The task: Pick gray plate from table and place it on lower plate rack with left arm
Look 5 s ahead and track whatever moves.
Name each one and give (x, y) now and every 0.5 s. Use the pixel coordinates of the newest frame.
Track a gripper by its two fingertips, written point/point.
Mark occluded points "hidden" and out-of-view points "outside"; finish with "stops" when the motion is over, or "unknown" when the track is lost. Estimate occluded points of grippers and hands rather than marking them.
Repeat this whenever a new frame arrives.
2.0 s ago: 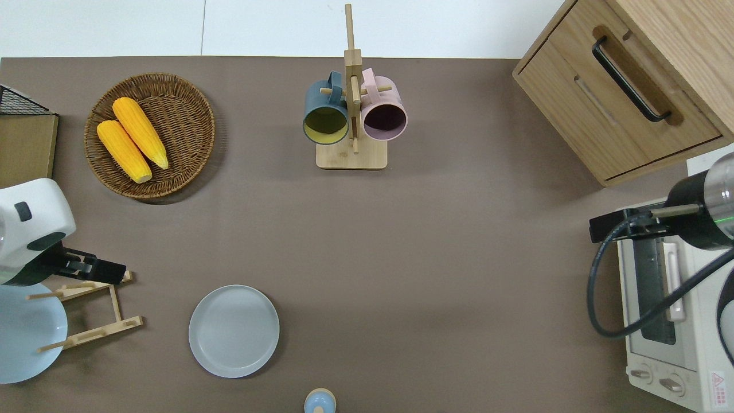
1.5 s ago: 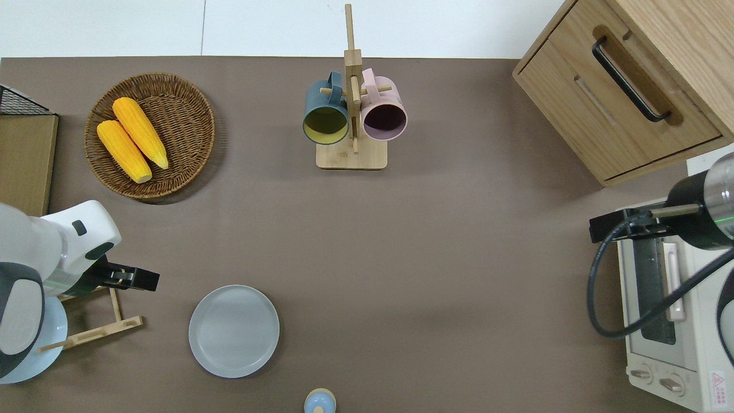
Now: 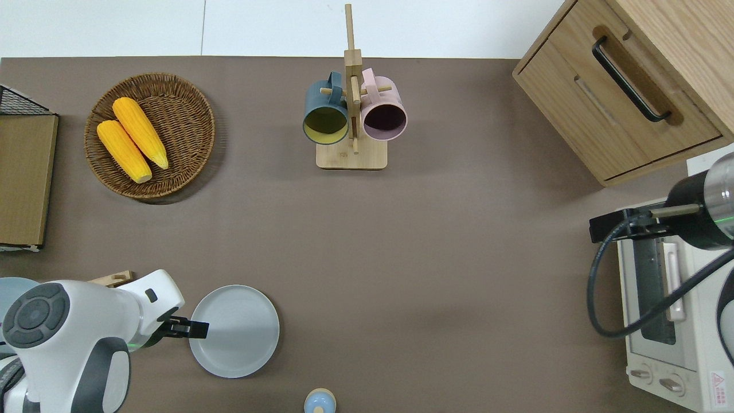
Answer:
gray plate: (234, 332) (234, 332) (234, 332) (234, 332) (235, 332) (238, 331) (231, 330) (223, 328) (217, 326) (182, 316) (147, 321)
robot's left gripper: (202, 331)/(159, 326) (207, 334)/(165, 328) (216, 338)/(175, 332) (222, 337)/(183, 330) (221, 334)/(191, 329) (209, 332)/(204, 331) (206, 336)/(202, 335) (193, 328)/(189, 327) (168, 316)/(164, 315) (147, 311)/(142, 311) (99, 312)/(93, 312)

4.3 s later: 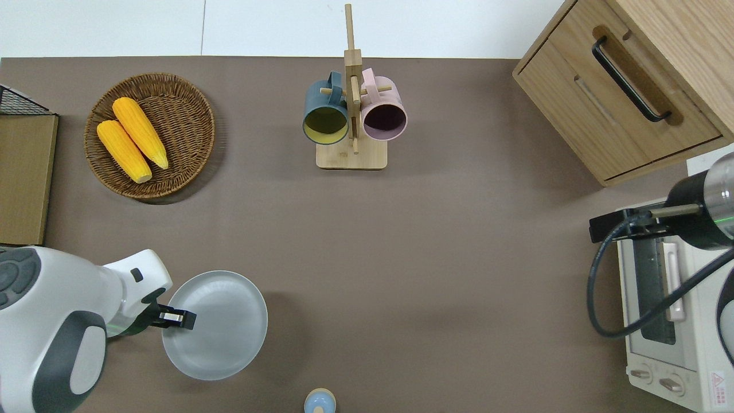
gray plate: (214, 325) (159, 319) (123, 324) (106, 328) hidden hidden (70, 340) (72, 334) (74, 328) (77, 321) (81, 312)
robot's left gripper: (156, 314)/(151, 313) (117, 311)/(112, 311) (69, 316)/(62, 315) (49, 328)/(41, 328) (10, 343)/(3, 342) outside (16, 347)/(10, 346) (21, 340)/(16, 340) (26, 333)/(21, 332) (28, 326)/(23, 326) (43, 322)/(9, 319)

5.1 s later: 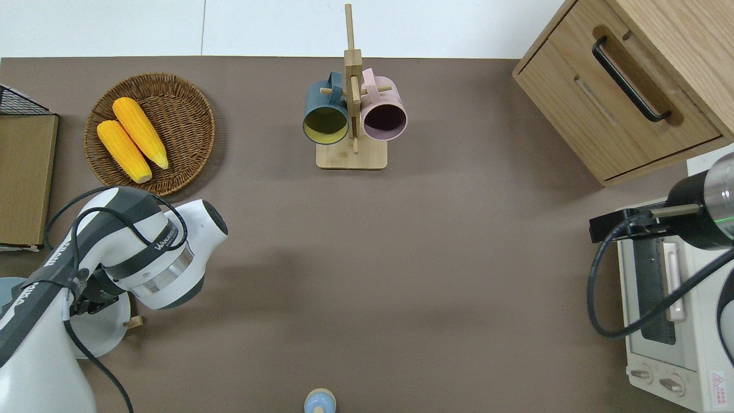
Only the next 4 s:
robot's left gripper: (47, 322)/(8, 318) (54, 305)/outside (68, 284)/(3, 283) (114, 259)/(44, 265) (136, 241)/(69, 241) (111, 223)/(50, 216) (140, 221)/(81, 213) (154, 242)/(96, 234) (156, 243)/(99, 235)

